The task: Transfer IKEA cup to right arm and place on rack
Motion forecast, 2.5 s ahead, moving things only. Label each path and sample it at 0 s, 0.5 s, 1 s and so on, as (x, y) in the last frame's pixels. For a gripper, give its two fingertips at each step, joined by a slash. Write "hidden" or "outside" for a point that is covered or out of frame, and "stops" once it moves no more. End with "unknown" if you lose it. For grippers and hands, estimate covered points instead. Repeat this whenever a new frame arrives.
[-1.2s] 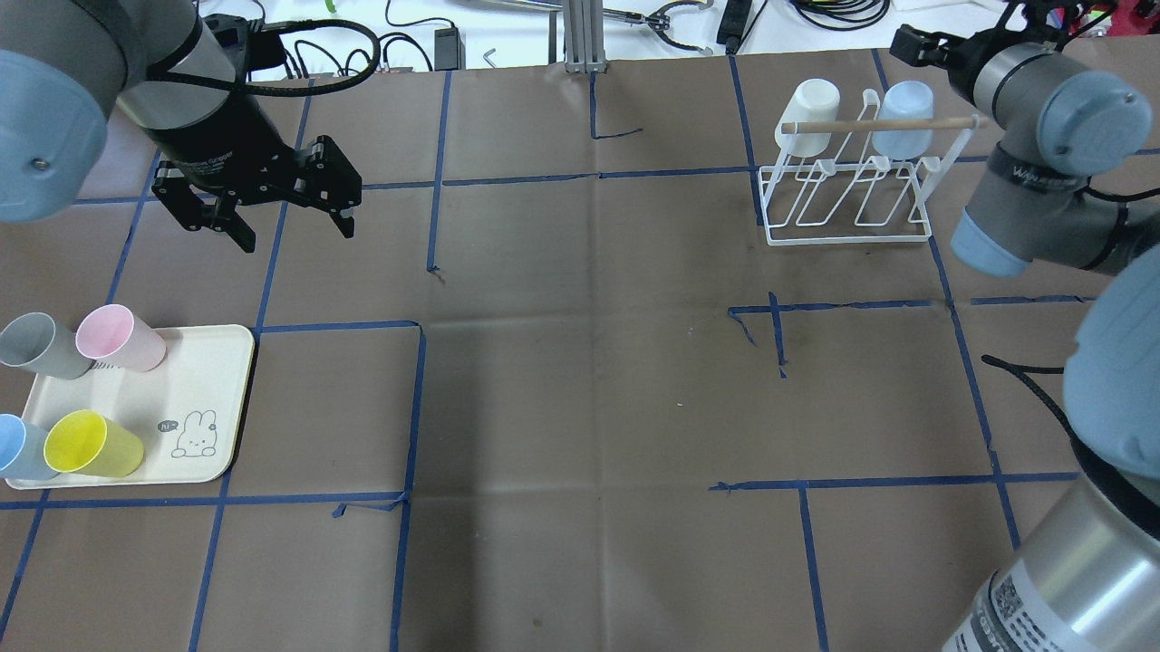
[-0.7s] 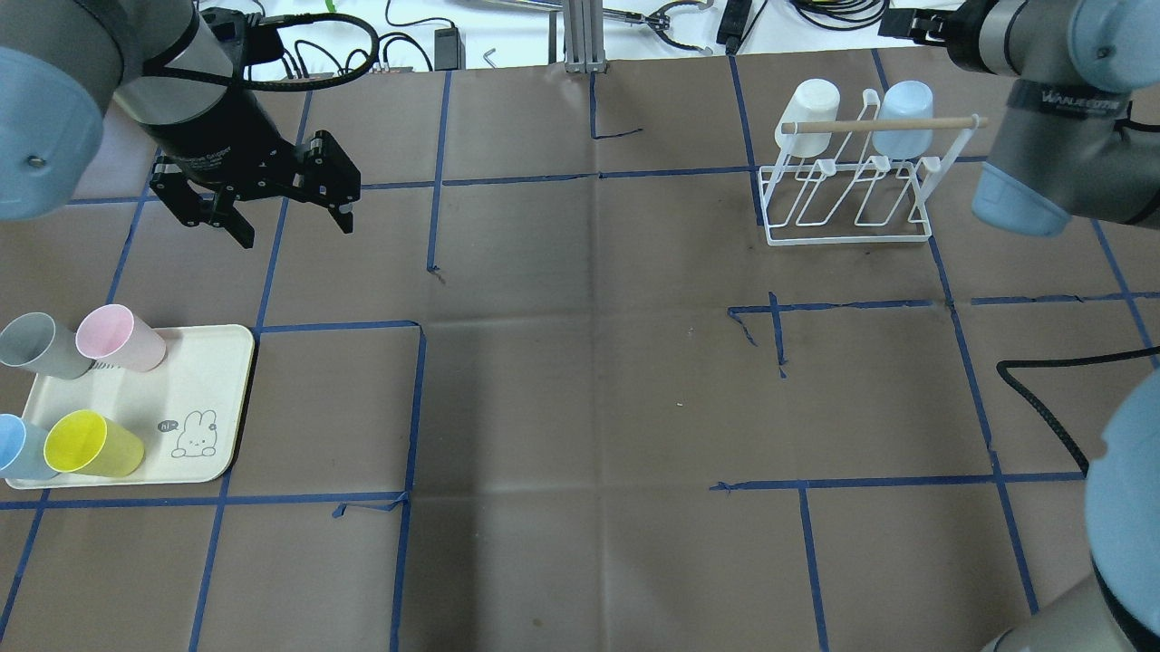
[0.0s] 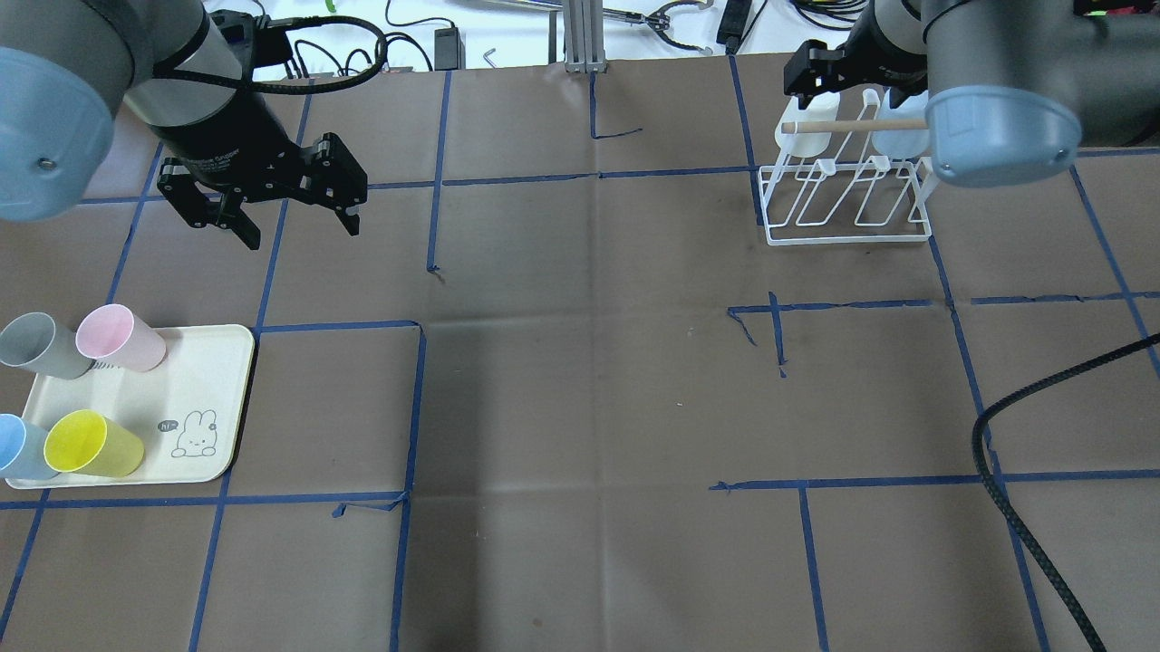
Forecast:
robot's right gripper: (804, 103)/(887, 103) (770, 171)/(861, 167) (726, 234)/(820, 226) (738, 264)/(836, 255) (746, 259)/(844, 249) (756, 255)/(854, 246)

